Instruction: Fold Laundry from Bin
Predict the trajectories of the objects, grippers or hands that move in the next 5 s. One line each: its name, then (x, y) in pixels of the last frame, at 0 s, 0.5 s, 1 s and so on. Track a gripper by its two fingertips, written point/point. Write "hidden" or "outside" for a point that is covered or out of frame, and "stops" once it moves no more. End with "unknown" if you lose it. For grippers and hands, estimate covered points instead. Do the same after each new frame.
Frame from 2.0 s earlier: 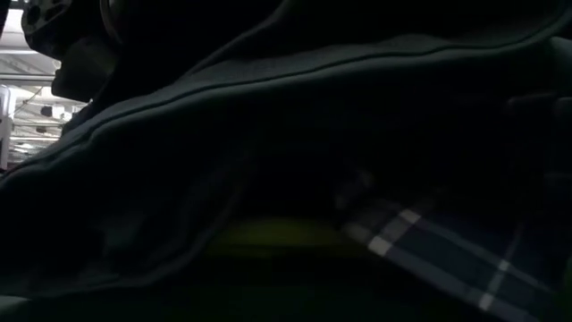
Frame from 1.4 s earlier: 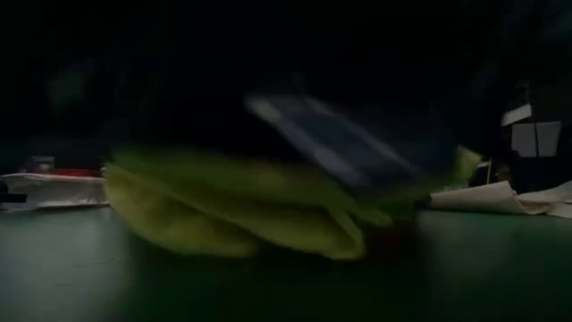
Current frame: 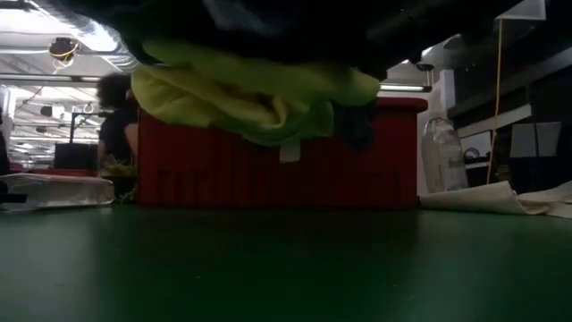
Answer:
stack of folded clothes: (259, 55) (247, 41) (241, 27) (254, 41) (266, 56) (273, 64) hidden hidden hidden hidden hidden
left gripper: (183, 27)/(188, 20) (179, 16)/(183, 9) outside outside outside (248, 72)/(252, 68) (255, 106)/(260, 102) (257, 124)/(264, 121) (257, 132)/(265, 128) (254, 136)/(268, 132) (247, 137)/(270, 132)
right gripper: (340, 52)/(336, 43) (315, 39)/(311, 31) (299, 18)/(296, 11) (300, 35)/(297, 29) (301, 52)/(298, 47) (303, 76)/(299, 71) (305, 109)/(301, 104) (308, 126)/(302, 122) (311, 133)/(304, 130) (321, 138)/(310, 134) (338, 139)/(317, 135)

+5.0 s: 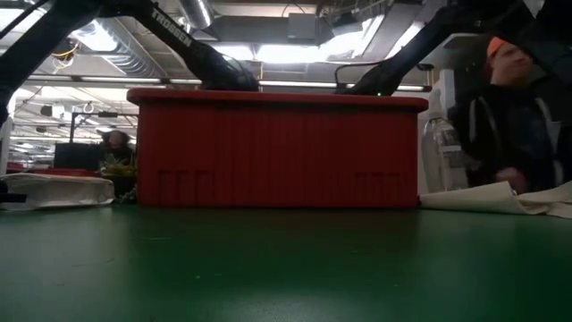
left gripper: (247, 137)/(270, 132) (237, 123)/(261, 120) (244, 120)/(267, 117) (252, 117)/(274, 113) (257, 118)/(279, 114) (257, 126)/(278, 121) (254, 109)/(276, 102) (252, 107)/(273, 101) (249, 105)/(269, 99) (243, 98)/(260, 93) (219, 70)/(225, 65)
right gripper: (338, 139)/(317, 135) (343, 127)/(322, 123) (336, 123)/(316, 119) (329, 118)/(310, 114) (324, 118)/(306, 113) (326, 127)/(307, 122) (331, 112)/(311, 107) (331, 110)/(313, 104) (331, 108)/(314, 102) (334, 95)/(320, 89) (345, 49)/(339, 46)

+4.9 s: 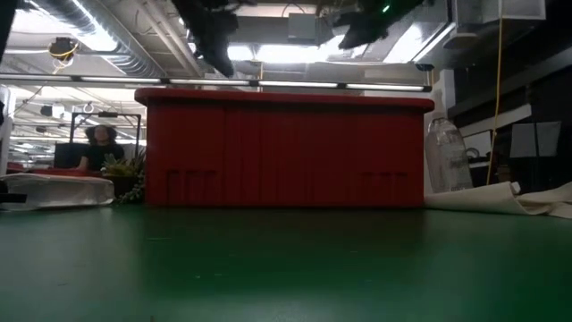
left gripper: (227, 77)/(232, 72) (188, 41)/(194, 37) (153, 18)/(161, 12) (133, 48)/(152, 30) (113, 78)/(142, 47) (108, 95)/(142, 59) (112, 103)/(147, 67) (116, 111)/(152, 75) stops
right gripper: (345, 49)/(339, 46) outside outside outside (456, 126)/(433, 106) (458, 122)/(435, 103) (461, 116)/(439, 99) (464, 110)/(442, 95) (470, 106)/(452, 91) (474, 105)/(458, 89) (474, 105)/(458, 89)

